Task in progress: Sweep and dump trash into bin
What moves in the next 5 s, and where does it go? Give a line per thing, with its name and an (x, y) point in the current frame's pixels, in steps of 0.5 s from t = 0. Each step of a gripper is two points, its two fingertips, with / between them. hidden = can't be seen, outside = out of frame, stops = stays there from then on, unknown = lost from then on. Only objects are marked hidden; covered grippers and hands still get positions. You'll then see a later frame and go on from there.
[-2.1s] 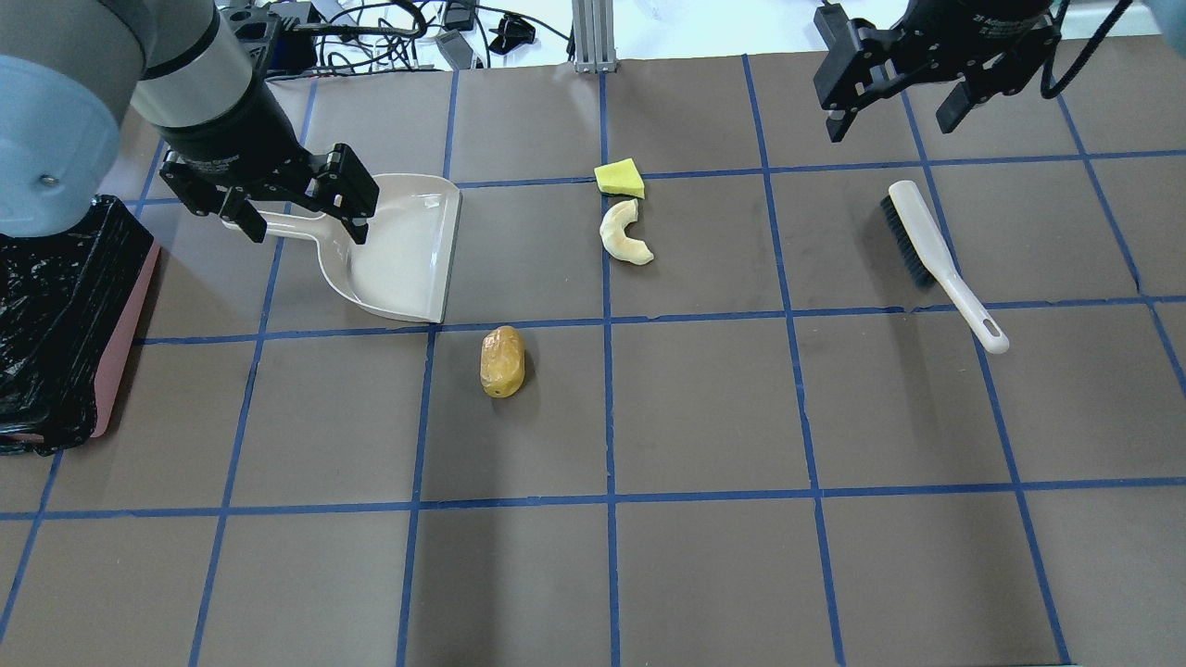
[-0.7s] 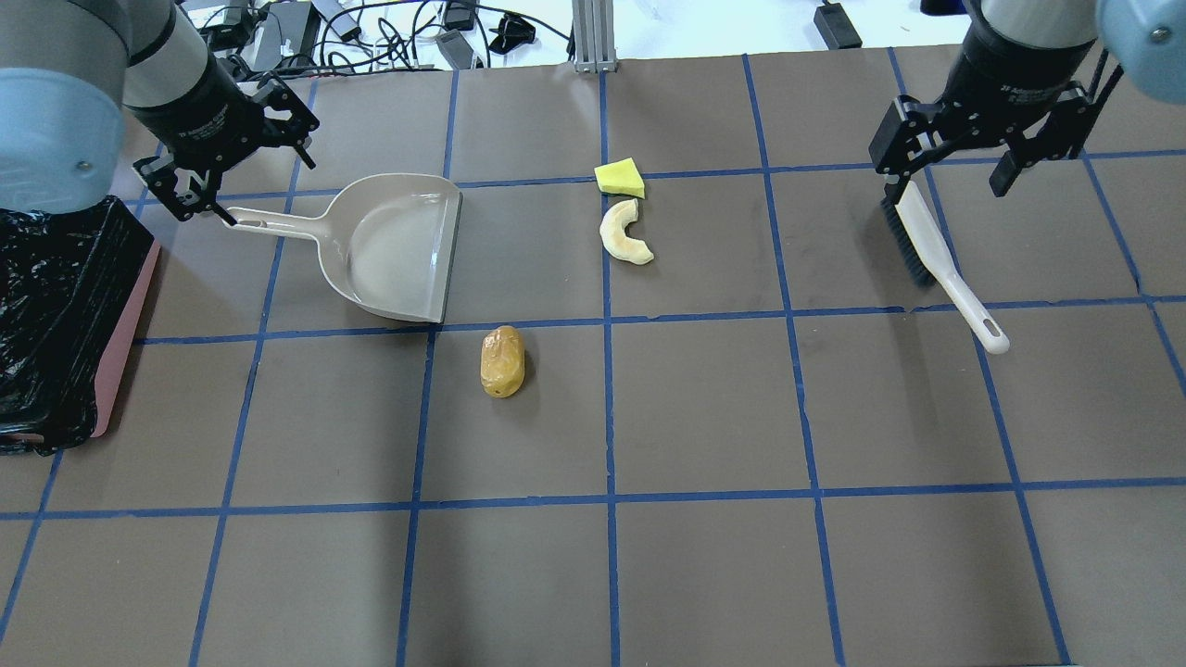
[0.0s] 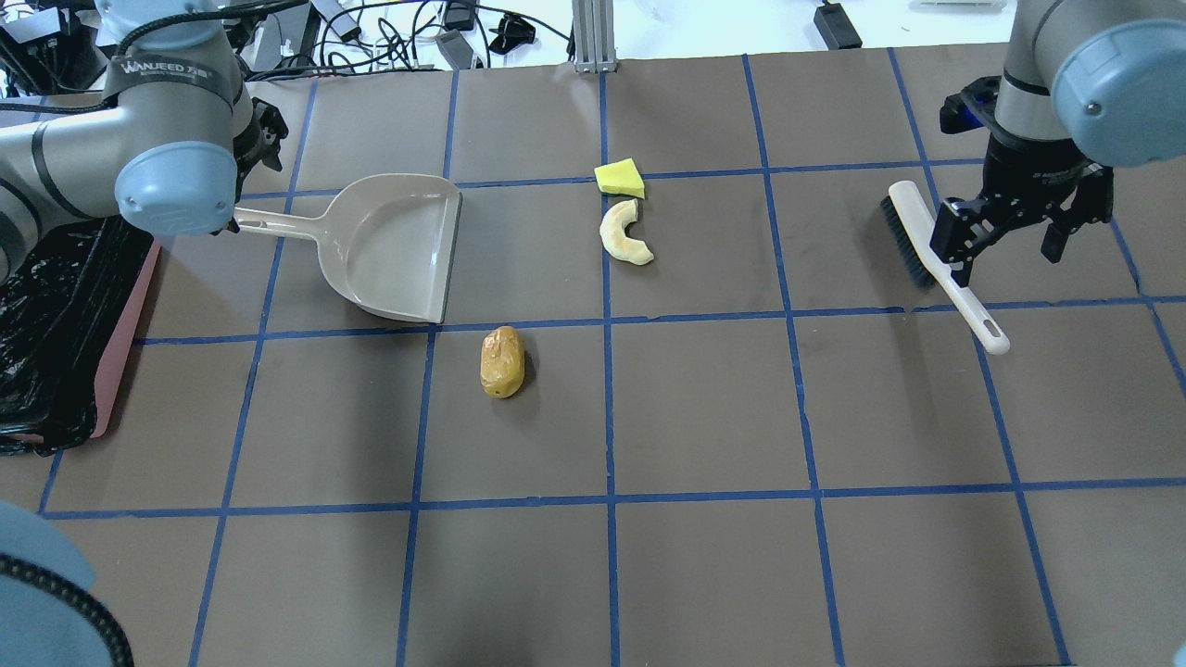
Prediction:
beige dustpan: (376, 245) (376, 245) (376, 245) (375, 246) (373, 249) (389, 246) (418, 240) (446, 234) (462, 232) stops
white hand brush with black bristles: (934, 258) (934, 258) (934, 258) (931, 258) (927, 259) (898, 254) (854, 246) (810, 237) (739, 230) (672, 227) (631, 227)
yellow sponge piece: (621, 178) (621, 178) (621, 178) (621, 178) (621, 178) (621, 178) (621, 178) (621, 178) (621, 178) (610, 181) (587, 186)
robot's left gripper: (233, 225)/(271, 168) (228, 235)/(254, 179) (245, 241)/(265, 186) (250, 248)/(270, 196) (256, 233)/(264, 212) (261, 209)/(270, 189) (311, 198)/(319, 177) (331, 211)/(336, 191) (340, 220)/(344, 200) stops
robot's right gripper: (961, 281)/(1046, 260) (983, 319)/(1051, 291) (970, 341)/(1029, 316) (967, 351)/(1018, 329) (979, 346)/(1000, 337) (981, 331)/(1001, 323) (954, 304)/(976, 297) (843, 318)/(866, 314) (747, 311)/(768, 306) (691, 304)/(710, 298) (656, 302)/(675, 296)

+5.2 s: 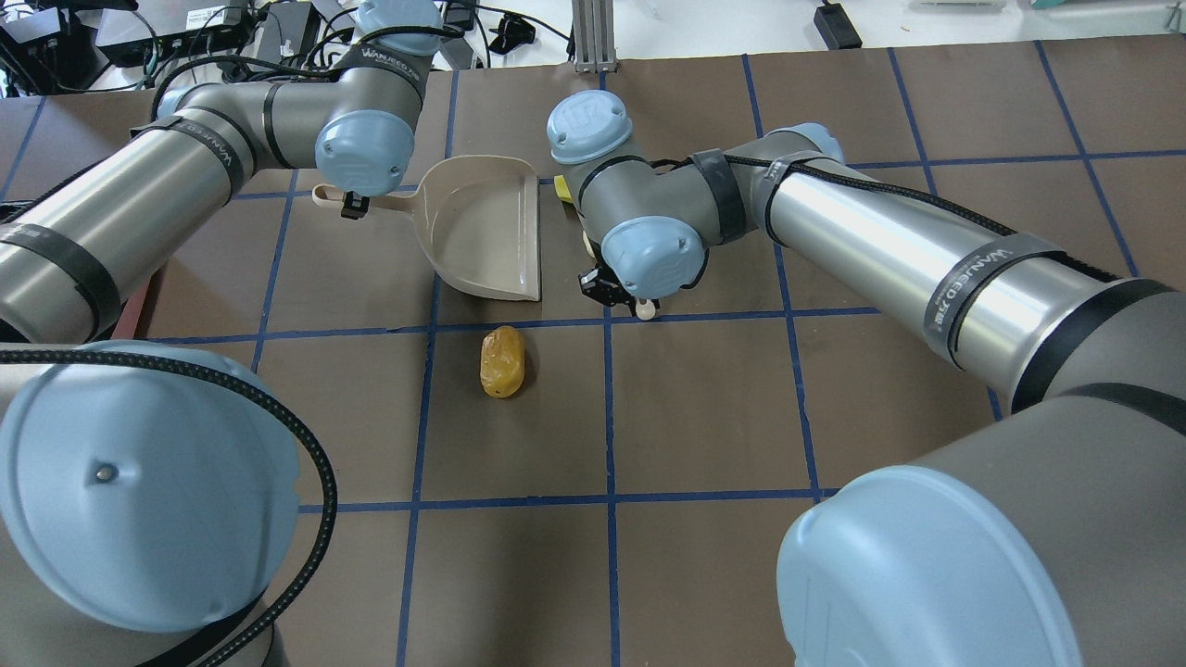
beige dustpan: (467, 224) (468, 224) (469, 224) (469, 224) (469, 224) (469, 224) (470, 223) (471, 222) (476, 224) (480, 228) (432, 244)
white hand brush with black bristles: (613, 228) (566, 256) (527, 274) (564, 249) (601, 224) (633, 242) (607, 290) (571, 300) (537, 248) (589, 248) (595, 322)
yellow sponge piece: (576, 189) (523, 204) (467, 213) (469, 213) (471, 213) (471, 213) (472, 213) (473, 213) (478, 213) (482, 217) (436, 230)
pale curved croissant piece: (600, 241) (553, 264) (513, 282) (531, 284) (548, 287) (551, 287) (552, 287) (520, 272) (482, 245) (499, 255) (449, 272)
robot's right gripper: (636, 311)/(655, 306) (570, 356)/(590, 351) (521, 365)/(542, 363) (522, 337)/(545, 336) (584, 322)/(606, 321) (652, 354)/(676, 353) (608, 421)/(631, 424) (539, 391)/(561, 396) (501, 343)/(522, 348) (588, 345)/(610, 345) (668, 385)/(691, 380)

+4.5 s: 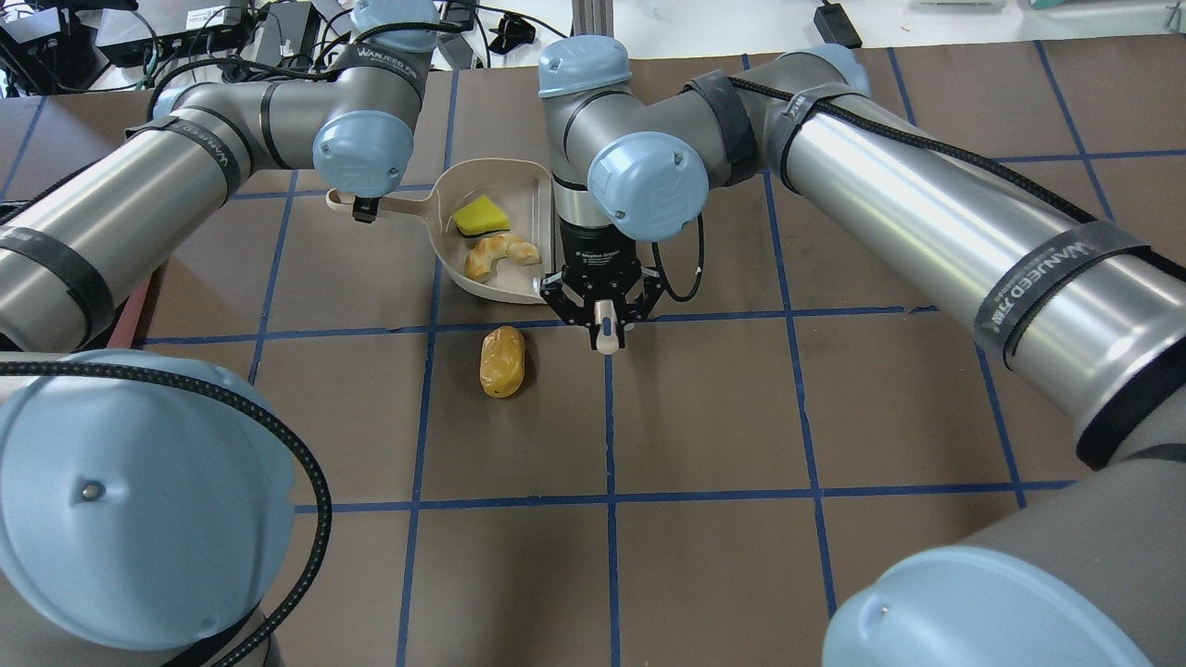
beige dustpan: (480, 228) (428, 245) (380, 263) (383, 285) (386, 307) (387, 322) (387, 322) (392, 321) (380, 308) (314, 271) (248, 234)
white hand brush with black bristles: (593, 248) (595, 328) (592, 403) (535, 419) (478, 436) (426, 428) (397, 381) (419, 370) (504, 337) (689, 264) (873, 190)
yellow sponge piece: (482, 217) (433, 231) (387, 246) (389, 269) (390, 292) (391, 308) hidden hidden (375, 290) (311, 250) (246, 211)
pale curved croissant piece: (500, 256) (445, 273) (395, 291) (398, 318) (400, 345) (402, 363) hidden hidden (392, 342) (322, 304) (253, 266)
golden-brown oval bread roll: (502, 361) (502, 361) (502, 361) (494, 352) (487, 343) (470, 318) (441, 272) (441, 271) hidden hidden (300, 178)
robot's left gripper: (361, 218)/(364, 199) (327, 208)/(334, 188) (251, 235)/(261, 216) (254, 292)/(262, 269) (260, 314)/(267, 291) (263, 312)/(270, 289) (264, 310)/(271, 287) (267, 310)/(274, 288) (282, 300)/(290, 277) (258, 257)/(267, 235) (123, 199)/(138, 176)
robot's right gripper: (595, 346)/(617, 345) (672, 390)/(695, 384) (620, 513)/(645, 512) (533, 605)/(558, 609) (475, 595)/(499, 600) (409, 525)/(432, 531) (368, 472)/(392, 478) (412, 479)/(437, 481) (504, 459)/(530, 459) (737, 353)/(766, 351) (911, 286)/(940, 283)

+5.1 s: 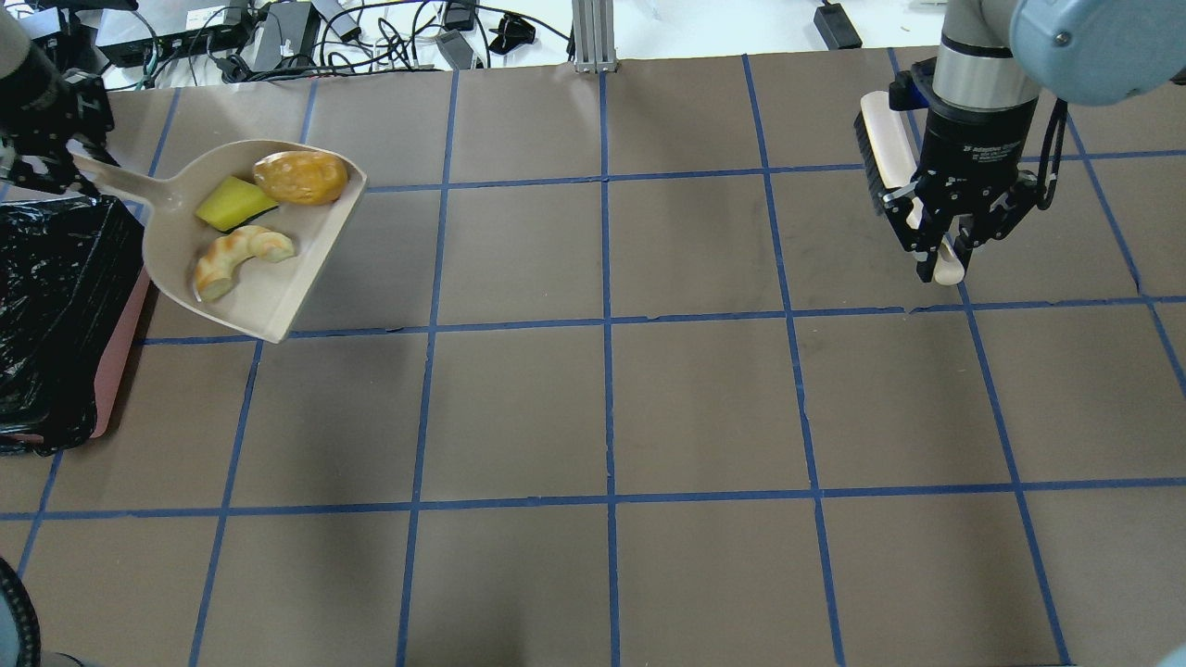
beige dustpan: (237, 228) (59, 253) (26, 257) (9, 259) (0, 260) (0, 263) (0, 251) (0, 243) (0, 229) (0, 204) (0, 189)
white hand brush with black bristles: (904, 178) (968, 190) (973, 202) (970, 215) (967, 223) (961, 226) stops
yellow sponge piece: (235, 204) (53, 219) hidden hidden hidden hidden hidden hidden hidden hidden hidden
pale curved croissant piece: (241, 259) (52, 276) hidden hidden hidden hidden hidden hidden (17, 359) stops
golden-brown oval bread roll: (300, 178) (122, 201) (66, 208) (24, 212) (0, 218) (0, 226) (0, 221) (0, 237) hidden hidden hidden
robot's left gripper: (92, 193)/(108, 170) outside outside outside outside outside outside outside outside outside outside
robot's right gripper: (925, 279)/(953, 276) (999, 279)/(1023, 276) (1004, 295)/(1027, 291) (996, 303)/(1019, 300) (990, 310)/(1012, 307) (984, 311)/(1006, 308) (980, 316)/(1002, 313) (965, 313)/(1018, 306) (968, 276)/(1045, 266) (1010, 222)/(1099, 211) (1015, 170)/(1118, 160)

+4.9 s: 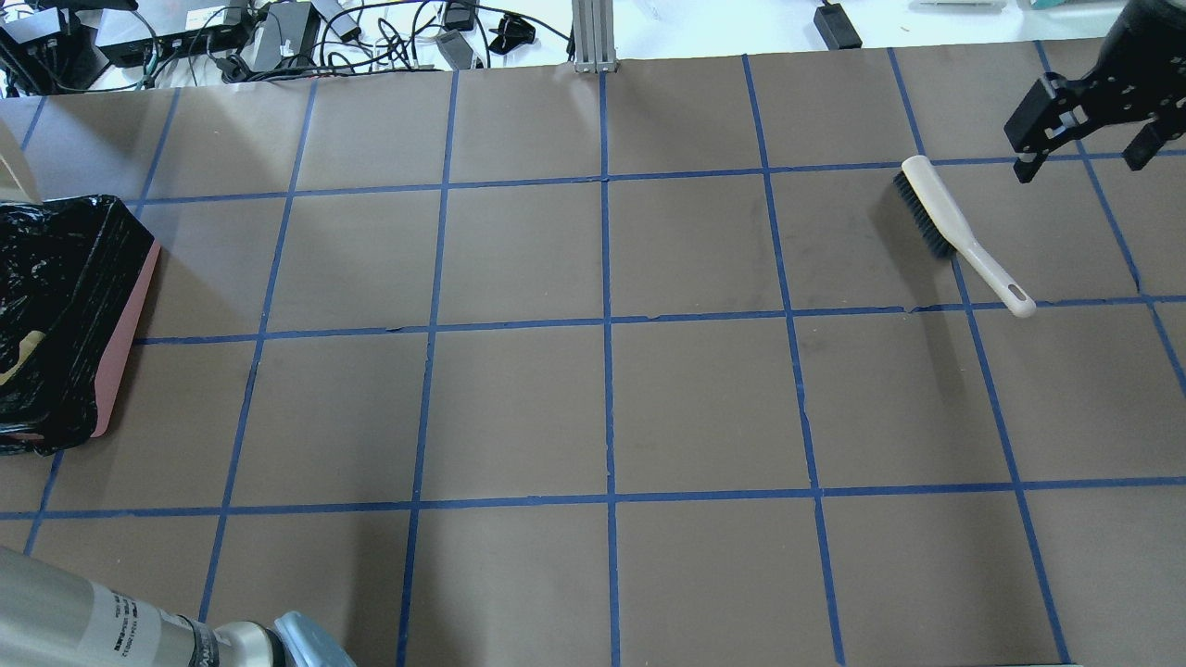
beige dustpan: (0, 189) (0, 187) (0, 181) (10, 165) (51, 142) (131, 140) (290, 179) (401, 205) (408, 216) (401, 228) (402, 238)
robot's left gripper: outside outside outside outside outside outside (161, 58)/(186, 40) (279, 156)/(291, 133) (281, 202)/(287, 181) (282, 226)/(287, 206) (284, 240)/(289, 218)
robot's right gripper: (1020, 175)/(1122, 165) (896, 152)/(1004, 150) (862, 165)/(969, 166) (858, 181)/(964, 182) stops

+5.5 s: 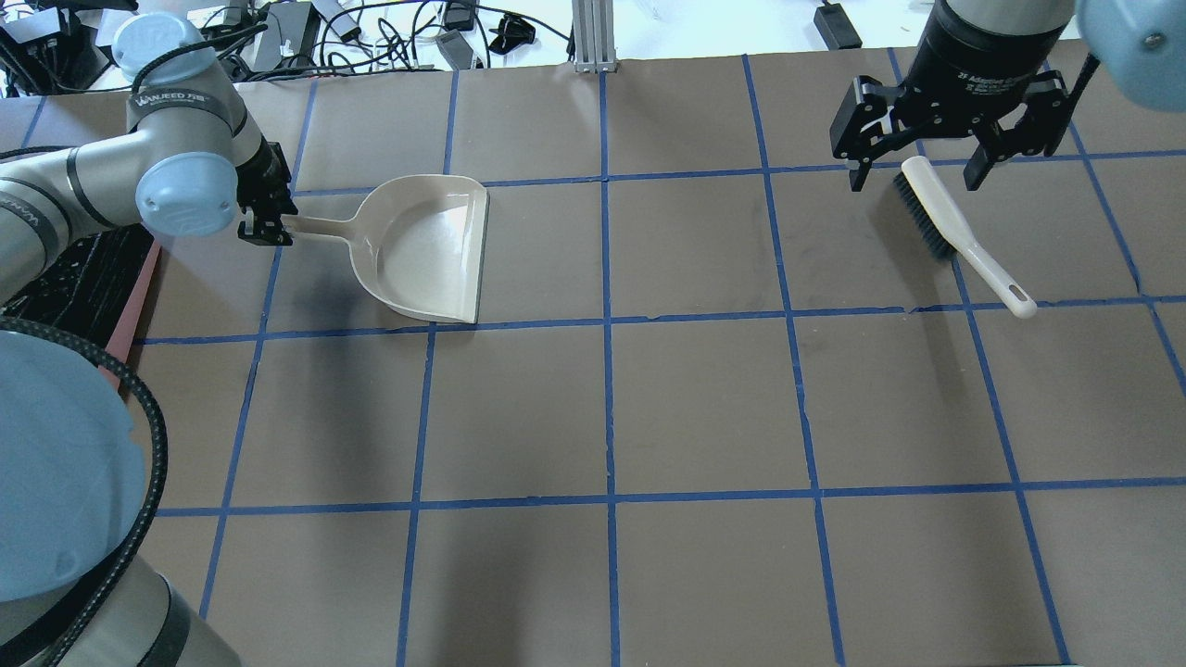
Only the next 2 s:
robot's left gripper: (283, 242)/(288, 213) (254, 211)/(275, 162) (185, 157)/(259, 124) (159, 162)/(251, 158) (199, 179)/(293, 184)

